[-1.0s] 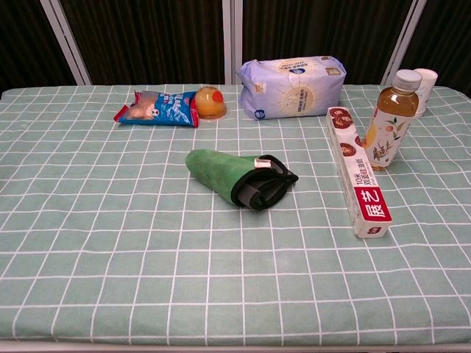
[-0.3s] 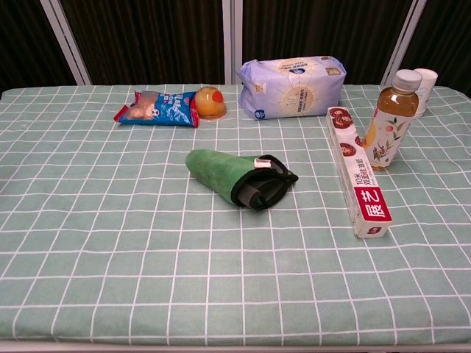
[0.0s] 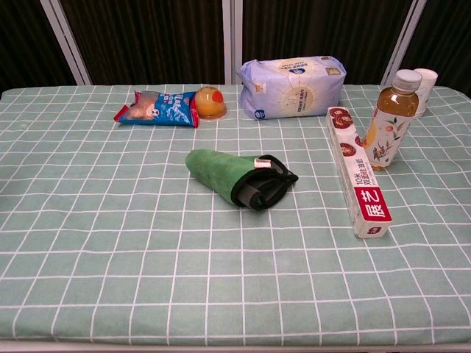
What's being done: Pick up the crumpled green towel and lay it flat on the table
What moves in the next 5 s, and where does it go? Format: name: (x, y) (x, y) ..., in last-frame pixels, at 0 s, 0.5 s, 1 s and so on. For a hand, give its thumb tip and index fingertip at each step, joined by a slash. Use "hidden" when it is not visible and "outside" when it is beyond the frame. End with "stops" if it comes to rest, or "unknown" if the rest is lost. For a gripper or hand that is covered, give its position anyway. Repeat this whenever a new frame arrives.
green towel with black trim: (240, 177) (240, 177) (237, 182) (236, 183) (235, 179) (221, 157) (199, 130) (191, 129) (184, 126) stops
left robot hand: outside outside outside outside outside outside (62, 134)/(77, 82) (113, 146)/(117, 110) (142, 154)/(138, 129) (137, 162)/(129, 144) (149, 154)/(138, 146)
right robot hand: outside (322, 171)/(305, 148) (265, 175)/(251, 153) (261, 183)/(252, 162) (249, 165)/(240, 152) (227, 108)/(218, 97) (199, 36)/(192, 22) (186, 31)/(183, 16) (169, 28)/(168, 12) (174, 29)/(174, 14) (178, 35)/(176, 20)

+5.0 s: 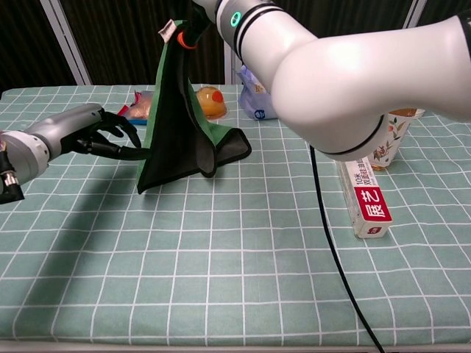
green towel with black trim: (185, 128) (182, 126) (185, 120) (186, 96) (185, 49) (176, 100) (175, 155) (187, 179) (202, 202) (207, 211) (208, 220)
left robot hand: (150, 154)/(139, 146) (153, 163)/(142, 144) (132, 148)/(136, 127) (109, 116)/(124, 93) outside (77, 118)/(81, 98) (78, 161)/(75, 141) (84, 203)/(75, 185) (102, 227)/(124, 174) (88, 184)/(116, 120) outside
right robot hand: (178, 35)/(177, 21) (171, 32)/(169, 17) (201, 32)/(199, 16) (242, 28)/(238, 13) (245, 8)/(240, 3) (255, 78)/(250, 67) (276, 144)/(267, 129) (291, 175)/(281, 162) (288, 214)/(268, 165) (313, 179)/(289, 120) (337, 165)/(310, 118)

